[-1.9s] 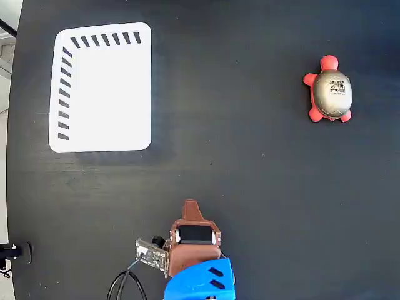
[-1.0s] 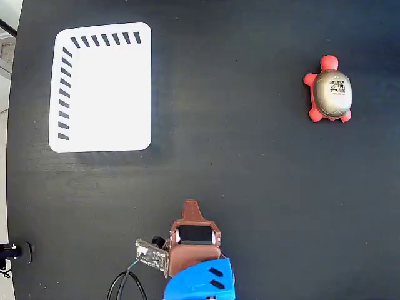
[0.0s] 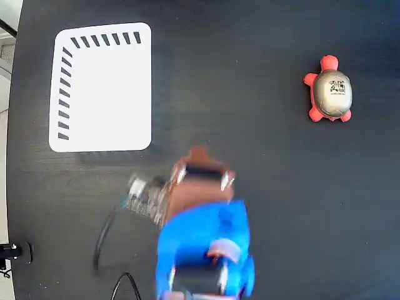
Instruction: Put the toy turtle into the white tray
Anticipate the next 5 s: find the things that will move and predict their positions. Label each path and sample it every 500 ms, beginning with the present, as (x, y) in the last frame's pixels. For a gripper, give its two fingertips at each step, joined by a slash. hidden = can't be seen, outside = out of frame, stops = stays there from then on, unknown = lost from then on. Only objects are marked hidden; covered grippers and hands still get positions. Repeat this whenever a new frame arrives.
brown robot gripper: (199, 147)/(198, 155) (280, 113)/(276, 120) (337, 92)/(320, 102) (352, 92)/(315, 104) (356, 93)/(313, 102) (355, 101)/(312, 106) (354, 101)/(310, 104) (352, 99)/(309, 101) (350, 98)/(309, 100) (347, 97)/(309, 99) (344, 97)/(310, 98)

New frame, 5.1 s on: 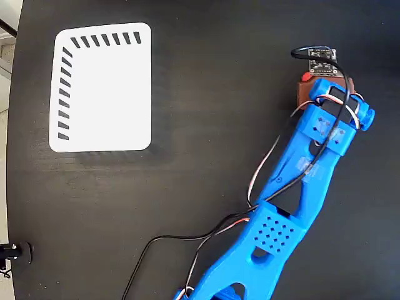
red toy turtle with gold shell: (327, 91) (327, 90) (325, 96) (232, 90) (126, 82) (103, 81) (107, 83) (109, 90) (109, 98) stops
brown robot gripper: (343, 97)/(310, 98) (342, 96)/(310, 98) (341, 98)/(307, 104) (245, 82)/(222, 101) (134, 63)/(124, 96) (107, 58)/(101, 97) (111, 58)/(103, 100) (113, 57)/(102, 105) (110, 65)/(101, 110) (121, 95)/(117, 125) (161, 136)/(162, 162)

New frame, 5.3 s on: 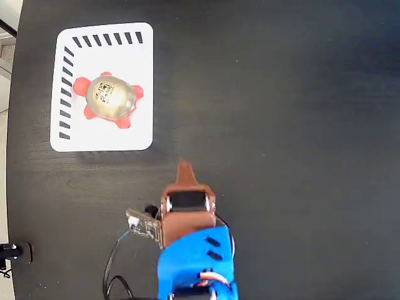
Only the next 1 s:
brown robot gripper: (182, 157)/(186, 181) (186, 176)/(187, 192) (189, 194)/(189, 203)

